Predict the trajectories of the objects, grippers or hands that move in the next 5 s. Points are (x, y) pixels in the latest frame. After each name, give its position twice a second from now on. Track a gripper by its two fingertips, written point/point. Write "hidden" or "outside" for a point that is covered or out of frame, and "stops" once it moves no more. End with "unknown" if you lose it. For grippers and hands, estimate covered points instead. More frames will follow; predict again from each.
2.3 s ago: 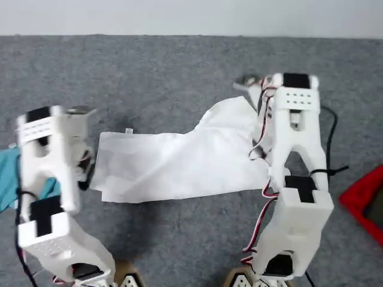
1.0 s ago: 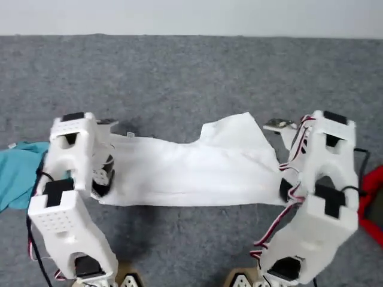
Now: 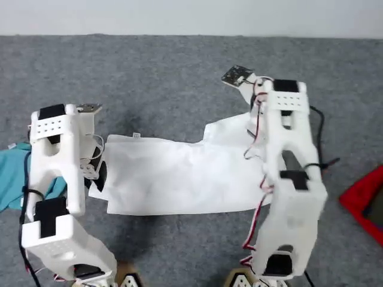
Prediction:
white T-shirt: (199, 170) (199, 170) (202, 164) (193, 178) (191, 179) (189, 180) (199, 181) (213, 182) (226, 182) (241, 181) (241, 179)
left gripper: (101, 191)/(87, 189) (101, 191)/(87, 189) (102, 201)/(90, 199) (102, 203)/(90, 200) (107, 199)/(91, 196) (113, 196)/(91, 193) (144, 189)/(127, 186) (181, 181)/(171, 179) (219, 173)/(215, 172) (274, 197)/(270, 199) (279, 186)/(267, 190)
right gripper: (249, 133)/(263, 136) (245, 133)/(254, 139) (248, 115)/(252, 118) (250, 172)/(255, 175) (252, 184)/(261, 189) (254, 197)/(267, 203) (283, 206)/(295, 213) (319, 215)/(330, 221) (354, 224)/(364, 229) (359, 226)/(368, 231) (359, 226)/(368, 231)

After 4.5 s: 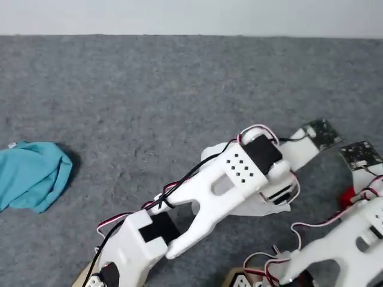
white T-shirt: (241, 181) (241, 179) (241, 179) (242, 180) (245, 183) (245, 185) (253, 182) (294, 170) (336, 157) hidden hidden
left gripper: (274, 197)/(270, 199) (279, 186)/(267, 190) (190, 168)/(175, 170) (127, 189)/(112, 183) (124, 200)/(106, 194) (124, 200)/(106, 194) (124, 201)/(106, 195) (125, 208)/(107, 202) (126, 215)/(108, 209) (123, 214)/(105, 208) (117, 206)/(99, 201)
right gripper: (359, 226)/(368, 231) (359, 226)/(368, 231) (274, 187)/(290, 190) (240, 194)/(253, 192) (267, 207)/(276, 209) (260, 192)/(272, 194) (258, 188)/(265, 191) (302, 180)/(308, 184) (346, 173)/(351, 176) outside outside

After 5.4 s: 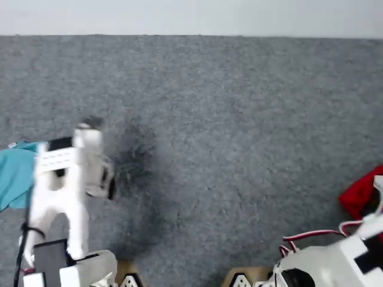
teal printed T-shirt: (27, 176) (27, 176) (27, 176) (27, 176) (29, 177) (29, 177) (29, 177) (29, 177) (93, 175) (173, 172) (190, 173)
left gripper: (112, 200)/(94, 196) (23, 166)/(5, 172) outside (2, 173)/(0, 177) (163, 146)/(153, 146) (71, 145)/(54, 151) outside (10, 184)/(5, 187) (108, 182)/(104, 185) (231, 180)/(227, 182) (271, 171)/(254, 176)
right gripper: outside outside (370, 185)/(379, 193) (367, 188)/(378, 195) (357, 195)/(367, 203) (359, 196)/(369, 204) (359, 196)/(370, 204) (359, 196)/(370, 204) (359, 196)/(370, 204) (359, 196)/(370, 204) (354, 195)/(366, 203)

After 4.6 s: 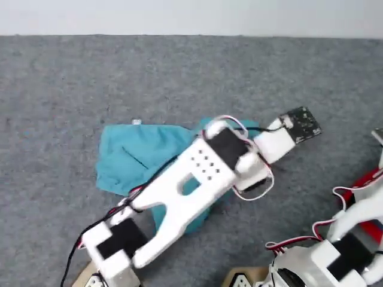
teal printed T-shirt: (189, 172) (190, 173) (190, 173) (190, 173) (190, 173) (190, 173) (190, 173) (192, 170) (203, 162) (217, 154) (223, 151)
left gripper: (256, 179)/(252, 181) (254, 170)/(237, 174) (170, 174)/(150, 175) (104, 209)/(83, 214) (96, 213)/(77, 220) (96, 213)/(77, 220) (96, 214)/(77, 220) (96, 214)/(77, 220) (97, 213)/(77, 219) (98, 211)/(78, 217) (102, 211)/(80, 216)
right gripper: (359, 196)/(370, 204) (339, 187)/(352, 194) (272, 152)/(288, 155) (244, 143)/(257, 145) (246, 130)/(257, 135) (248, 114)/(262, 118) (241, 133)/(249, 134) (253, 127)/(258, 128) (259, 117)/(265, 119) (263, 109)/(270, 111) (254, 106)/(271, 111)

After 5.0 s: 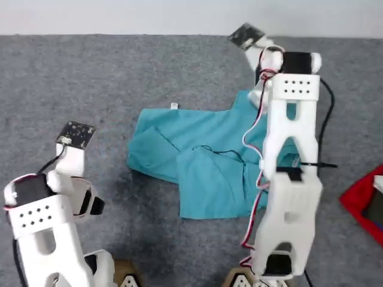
teal printed T-shirt: (223, 151) (223, 151) (223, 151) (224, 152) (225, 152) (228, 158) (229, 160) (229, 160) (229, 160) (228, 158) (197, 151)
left gripper: (102, 211)/(80, 216) (102, 211)/(80, 216) (100, 211)/(79, 217) (97, 212)/(76, 217) (95, 212)/(74, 218) (93, 209)/(72, 215) (103, 182)/(83, 187) (132, 126)/(113, 127) (157, 126)/(140, 126) (155, 121)/(150, 121) (114, 117)/(109, 118)
right gripper: (254, 106)/(271, 111) (228, 187)/(245, 184) (223, 218)/(237, 213) (231, 216)/(241, 213) (240, 214)/(246, 212) (266, 224)/(272, 225) (279, 221)/(288, 224) (286, 227)/(298, 233) (291, 227)/(303, 234) stops

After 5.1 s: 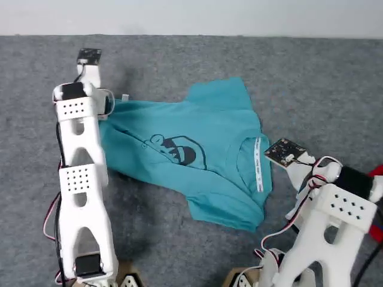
left gripper: (106, 117)/(101, 118) (104, 112)/(87, 116) (108, 144)/(86, 142) (108, 171)/(82, 164) (88, 176)/(61, 172) (74, 180)/(46, 177) (74, 183)/(48, 180) (77, 188)/(51, 186) (81, 193)/(55, 192) (79, 197)/(57, 196) (71, 199)/(56, 196)
right gripper: (291, 227)/(303, 234) (291, 227)/(303, 234) (261, 229)/(275, 231) (231, 233)/(247, 230) (211, 234)/(228, 227) (205, 217)/(220, 211) (205, 206)/(217, 203) (206, 206)/(216, 203) (206, 206)/(215, 203) (205, 204)/(213, 202) (204, 199)/(210, 198)

